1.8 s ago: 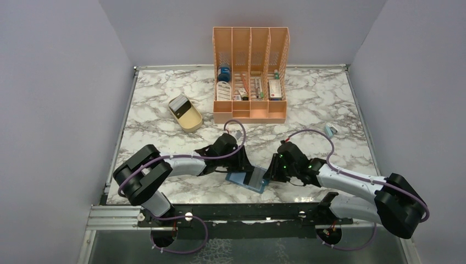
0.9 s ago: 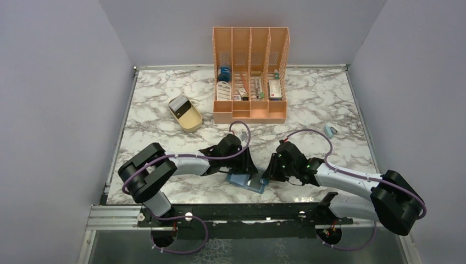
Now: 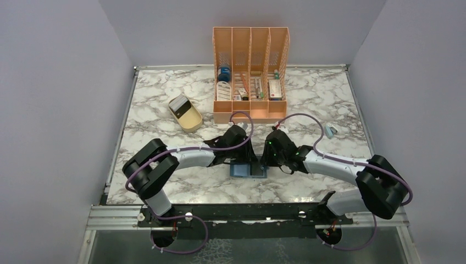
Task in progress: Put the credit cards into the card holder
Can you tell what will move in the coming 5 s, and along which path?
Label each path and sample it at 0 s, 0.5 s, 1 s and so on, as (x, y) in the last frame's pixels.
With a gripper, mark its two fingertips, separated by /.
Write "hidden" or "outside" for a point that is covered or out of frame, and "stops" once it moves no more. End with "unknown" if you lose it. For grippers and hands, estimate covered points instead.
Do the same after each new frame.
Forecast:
robot's left gripper: (251, 161)/(257, 160) (243, 141)/(250, 142) (205, 108)/(215, 113) (181, 103)/(191, 108) (177, 101)/(185, 106) (177, 101)/(183, 106) (178, 99)/(182, 102) (178, 99)/(182, 102) stops

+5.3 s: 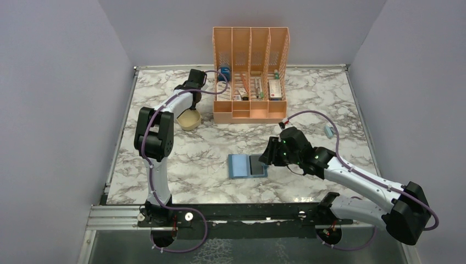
black credit card: hidden hidden hidden hidden (197, 106) (214, 120) (234, 138) (237, 141) (241, 145) (246, 152) (250, 156)
robot's left gripper: (178, 103)/(180, 105) (179, 104)/(179, 104) (180, 103)/(180, 103) (182, 104)/(182, 104) (188, 100)/(188, 100) (218, 119)/(218, 119) (229, 133)/(229, 133) (230, 135)/(230, 135) (226, 139)/(230, 137) (229, 153)/(230, 152) (232, 166)/(232, 166)
robot's right gripper: (260, 159)/(267, 159) (260, 158)/(267, 159) (260, 158)/(267, 159) (260, 158)/(267, 159) (257, 156)/(264, 157) (250, 146)/(256, 147) (241, 144)/(248, 147) (240, 145)/(241, 146) (244, 149)/(245, 149) (249, 156)/(250, 156) (253, 160)/(254, 160)

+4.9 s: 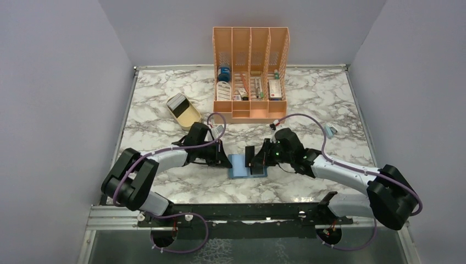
black credit card: (250, 156) (251, 158) (251, 160) (252, 163) stops
robot's right gripper: (253, 160)/(254, 160) (255, 161)/(256, 161) (255, 164)/(255, 164) (254, 167)/(255, 167) stops

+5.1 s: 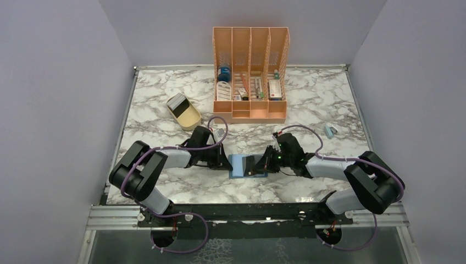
robot's right gripper: (253, 168)/(254, 168) (253, 168)/(253, 168) (253, 168)/(254, 168) (254, 168)/(255, 168) (255, 167)/(256, 168) (253, 168)/(254, 168) (250, 163)/(257, 166) (246, 162)/(253, 164) (242, 164)/(248, 165) stops

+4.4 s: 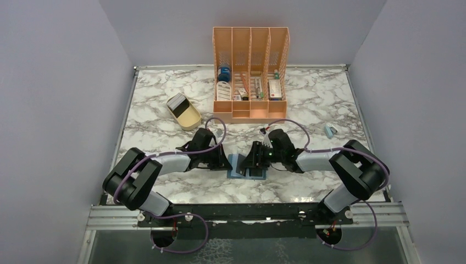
black credit card: (242, 165) (242, 165) (241, 165) (241, 165) (242, 166) (250, 166) (255, 167) stops
robot's left gripper: (232, 168)/(232, 168) (231, 162)/(232, 162) (231, 152)/(237, 150) (233, 157)/(239, 155) (238, 160)/(243, 159) (251, 160)/(256, 159) (249, 158)/(254, 157) (213, 126)/(221, 126) (181, 111)/(190, 114) (170, 102)/(179, 107) (171, 103)/(179, 109)
robot's right gripper: (241, 165)/(246, 167) (241, 166)/(246, 167) (241, 166)/(246, 167) (241, 166)/(246, 167) (243, 164)/(250, 164) (256, 156)/(263, 156) (261, 156)/(268, 157) stops

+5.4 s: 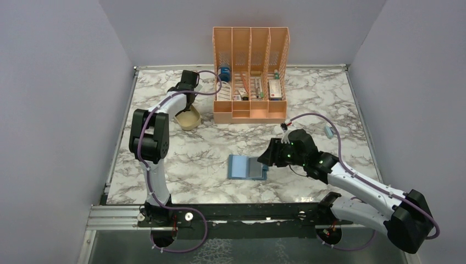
black credit card: hidden hidden hidden hidden hidden (219, 127) (229, 144) (239, 161) (243, 167) stops
robot's left gripper: (171, 103)/(177, 107) (173, 103)/(176, 105) (179, 106)/(180, 107) (181, 105)/(181, 105) (195, 107)/(195, 107) (220, 131)/(220, 131) (236, 156)/(236, 156) (240, 166)/(240, 166) stops

